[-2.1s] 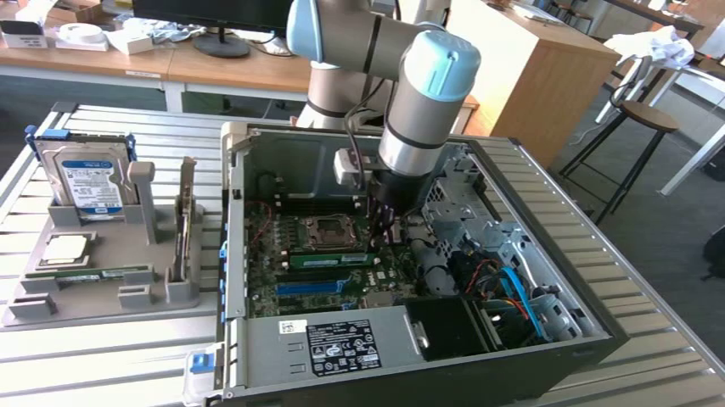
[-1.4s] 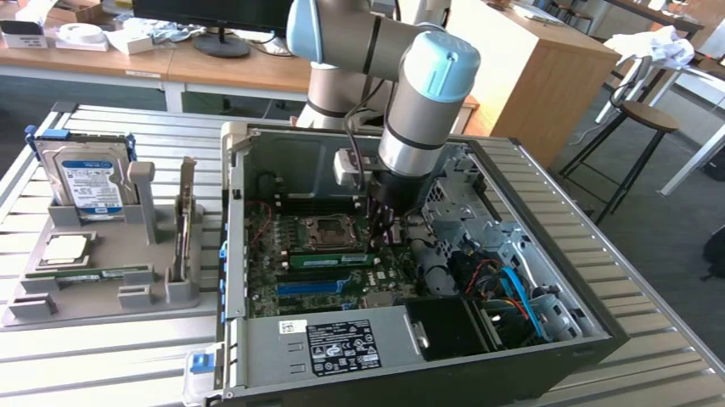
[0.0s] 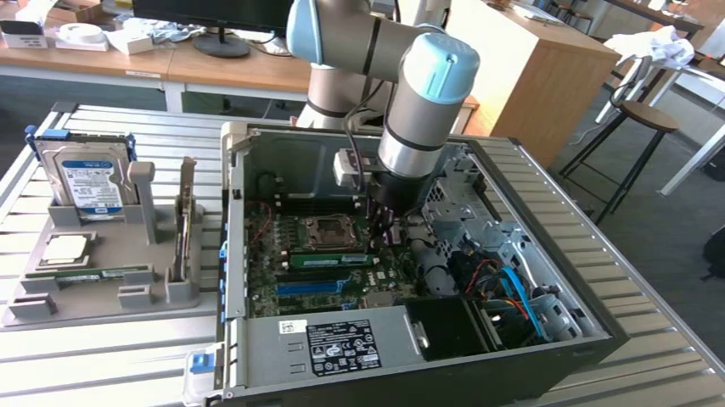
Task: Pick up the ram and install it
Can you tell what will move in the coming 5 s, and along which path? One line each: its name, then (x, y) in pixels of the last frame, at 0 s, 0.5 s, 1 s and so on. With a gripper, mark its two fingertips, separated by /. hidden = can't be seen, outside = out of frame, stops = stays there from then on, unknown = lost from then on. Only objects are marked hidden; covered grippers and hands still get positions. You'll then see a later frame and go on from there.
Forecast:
gripper: (369, 251)/(369, 251) (369, 251)/(369, 251) (369, 251)/(369, 251) (369, 251)/(369, 251) (369, 252)/(369, 252) (369, 251)/(369, 252) (370, 248)/(370, 248) (372, 242)/(372, 242) (375, 236)/(375, 236) stops

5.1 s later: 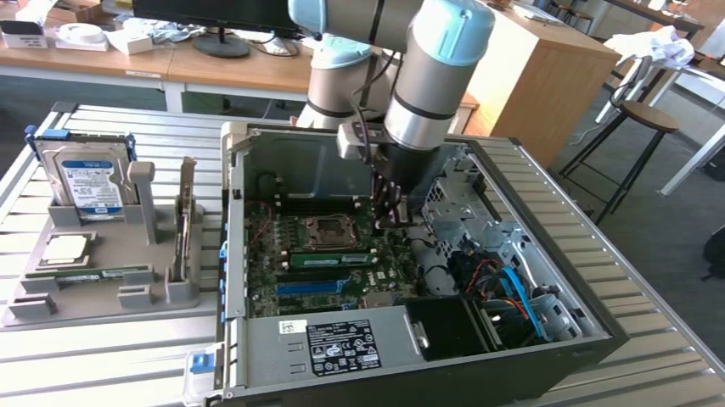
gripper: (374, 233)/(374, 233) (361, 233)/(361, 234) (348, 234)/(348, 234) (335, 235)/(335, 235) (326, 235)/(326, 235) (322, 235)/(322, 235) (322, 235)/(322, 235) (322, 236)/(322, 236) (322, 237)/(322, 237) stops

